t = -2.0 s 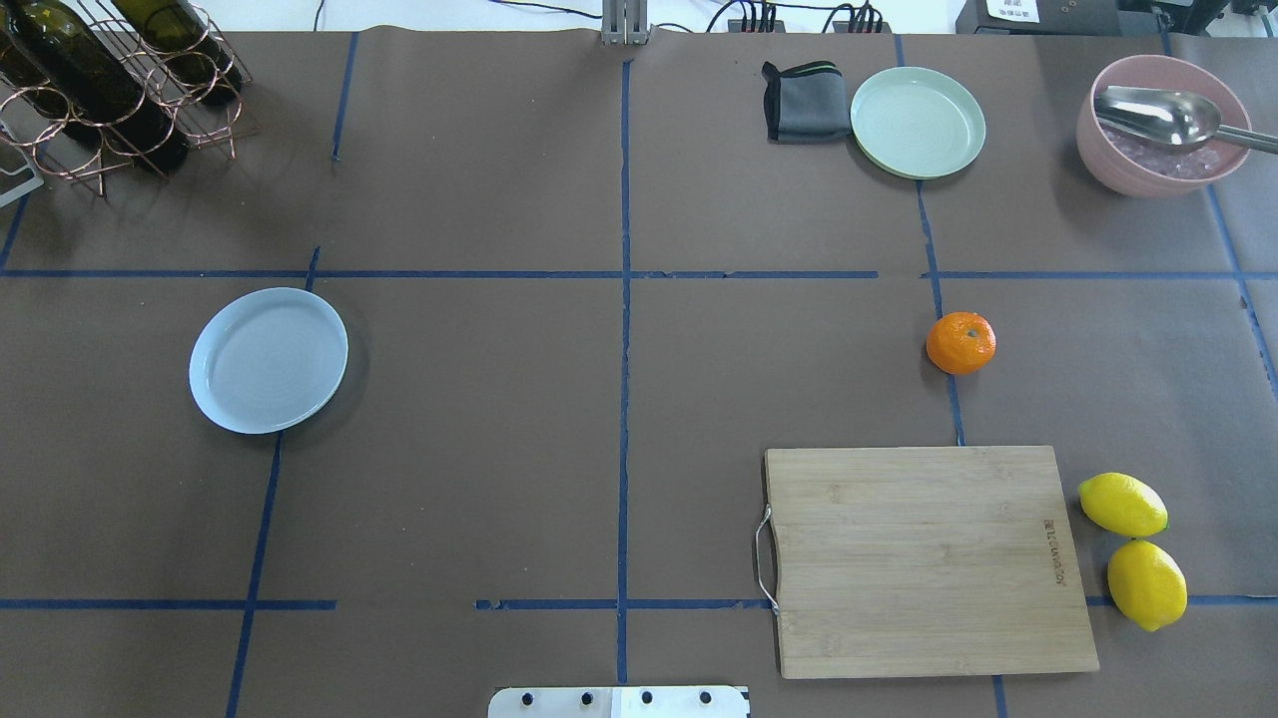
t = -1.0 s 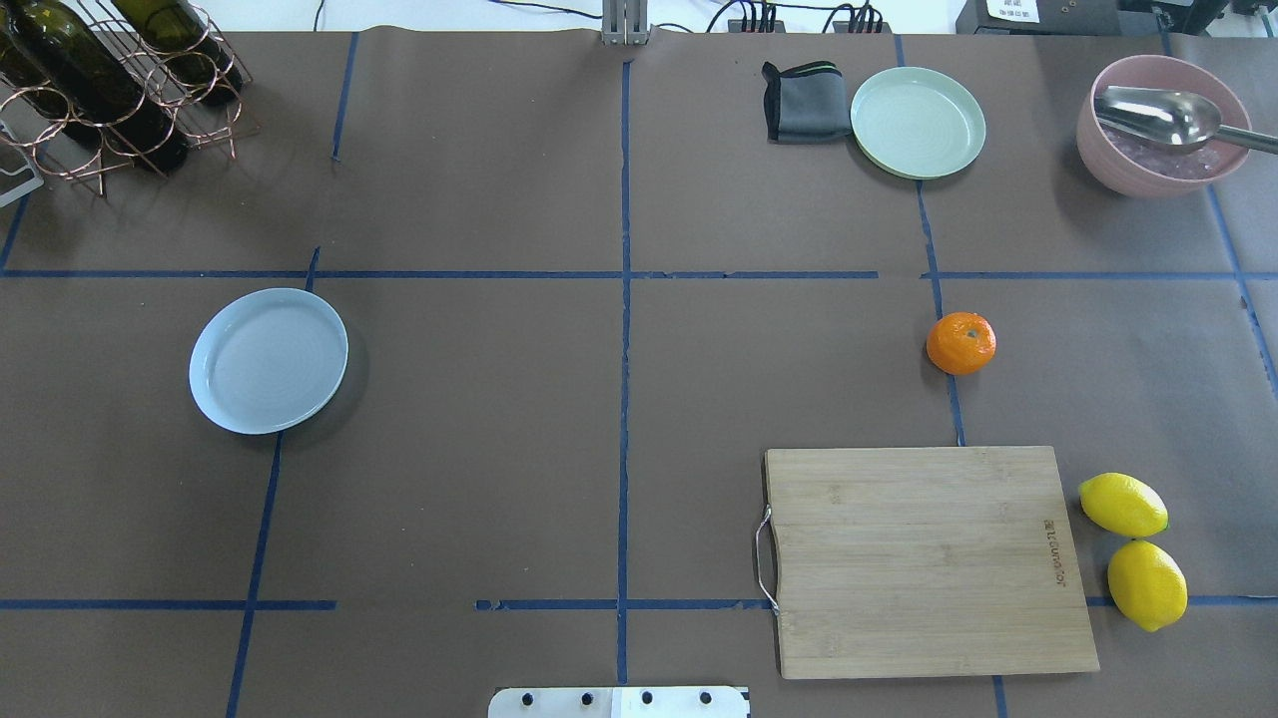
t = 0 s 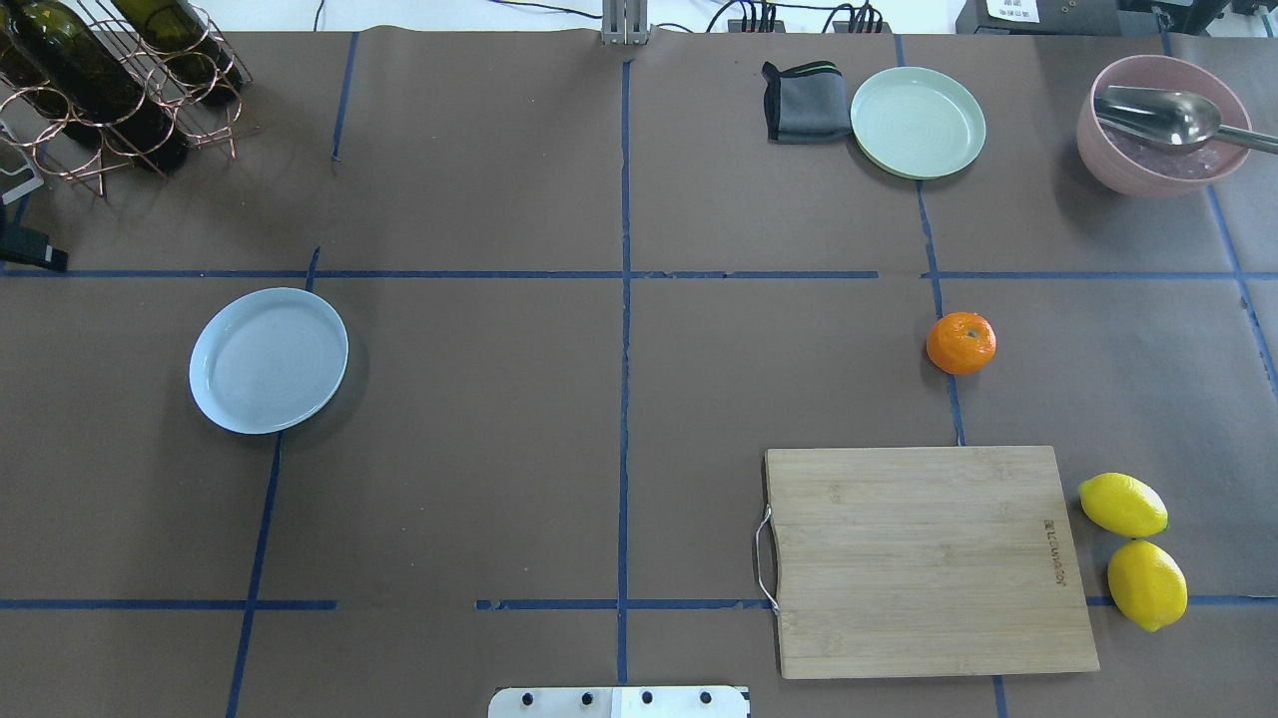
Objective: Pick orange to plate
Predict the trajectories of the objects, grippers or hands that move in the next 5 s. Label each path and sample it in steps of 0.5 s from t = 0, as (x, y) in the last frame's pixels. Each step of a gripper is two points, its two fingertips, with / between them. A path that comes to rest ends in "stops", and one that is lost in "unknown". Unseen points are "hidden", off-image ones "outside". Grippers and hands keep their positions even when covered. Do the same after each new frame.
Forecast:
light blue plate: (268, 361) (268, 361) (268, 361) (274, 362) (281, 363) (324, 356) (431, 335) (538, 314) (612, 314) (629, 329) (629, 341)
robot's left gripper: outside/(58, 263) (93, 332)/(164, 327) (147, 368)/(217, 361) (170, 372)/(230, 367) (195, 370)/(216, 368) (197, 344)/(199, 344) (257, 251)/(259, 251) (467, 295)/(469, 294) (543, 339)/(544, 338) (556, 354)/(557, 354) (527, 351)/(563, 335)
robot's right gripper: outside outside outside outside outside outside outside (1216, 210)/outside (1154, 207)/(1232, 210) (1130, 208)/(1209, 212) (1118, 214)/(1197, 217)

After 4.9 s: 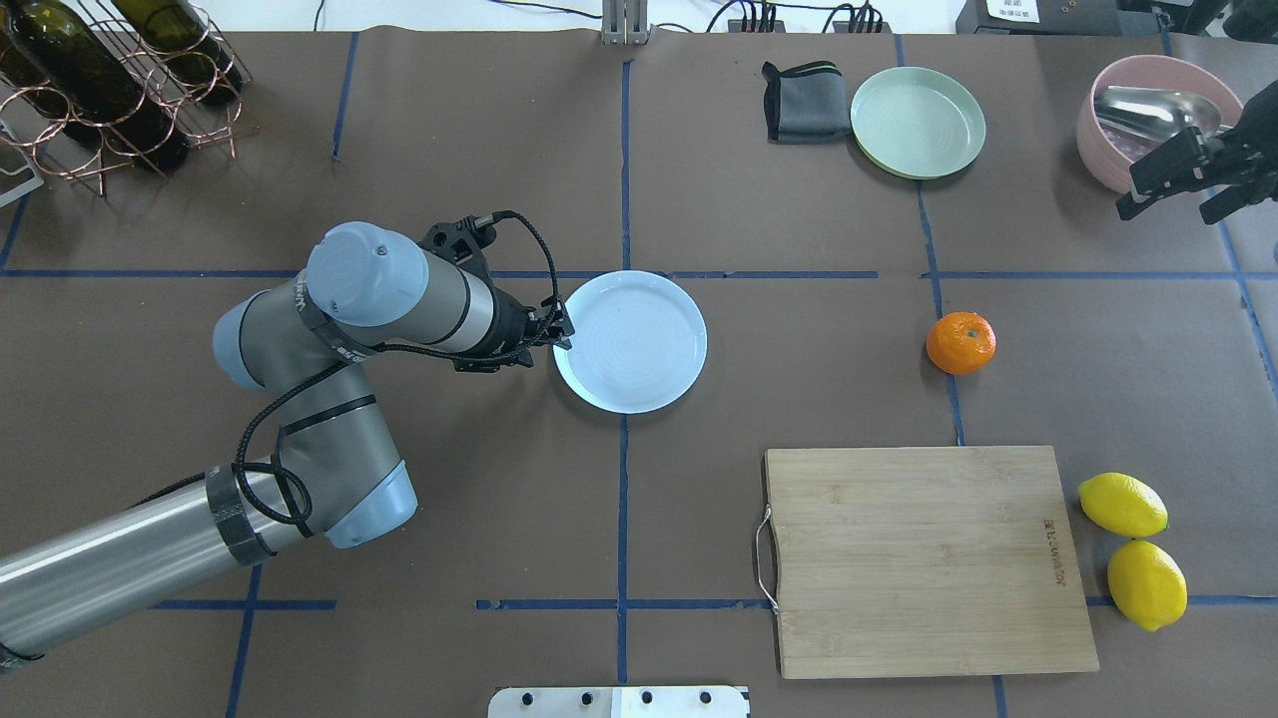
orange: (961, 343) (961, 343) (961, 343) (961, 343) (961, 343) (961, 343) (957, 343) (922, 322) (832, 289) (737, 296) (667, 329)
robot's left gripper: (532, 354)/(563, 340) (487, 318)/(550, 288) (422, 296)/(497, 278) (370, 280)/(448, 265) (362, 275)/(440, 259) (361, 276)/(439, 261) (360, 274)/(438, 259) (329, 238)/(410, 228) (227, 178)/(313, 183) (61, 147)/(150, 171) outside/(13, 166)
robot's right gripper: (1121, 213)/(1200, 216) (1058, 228)/(1137, 228) (966, 278)/(1042, 273) (925, 316)/(997, 306) (920, 329)/(990, 318) (920, 342)/(990, 330) (921, 346)/(987, 334) (902, 326)/(956, 317) (803, 284)/(860, 278) (695, 295)/(752, 290) (615, 329)/(671, 323)

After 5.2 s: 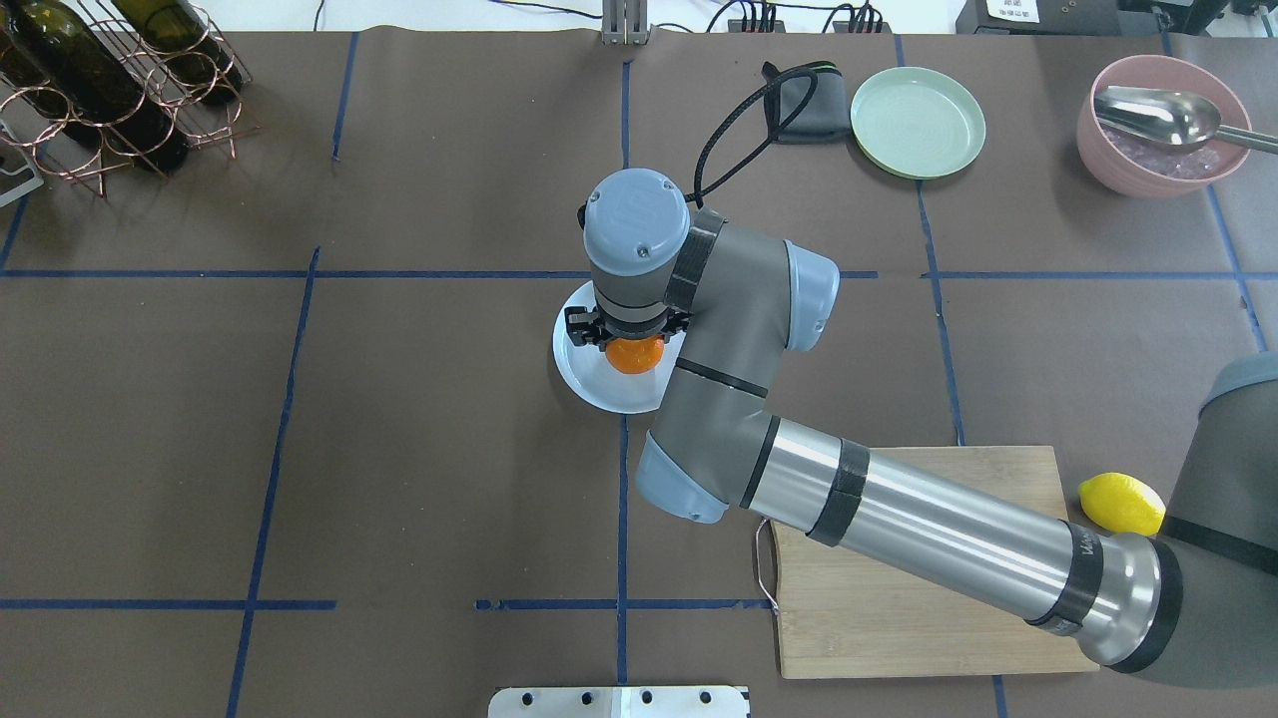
robot's right gripper: (608, 342)/(663, 335) (605, 345)/(669, 336) (596, 305)/(669, 298) (736, 249)/(817, 237) (1001, 207)/(1081, 185) (1220, 229)/outside outside outside outside outside outside

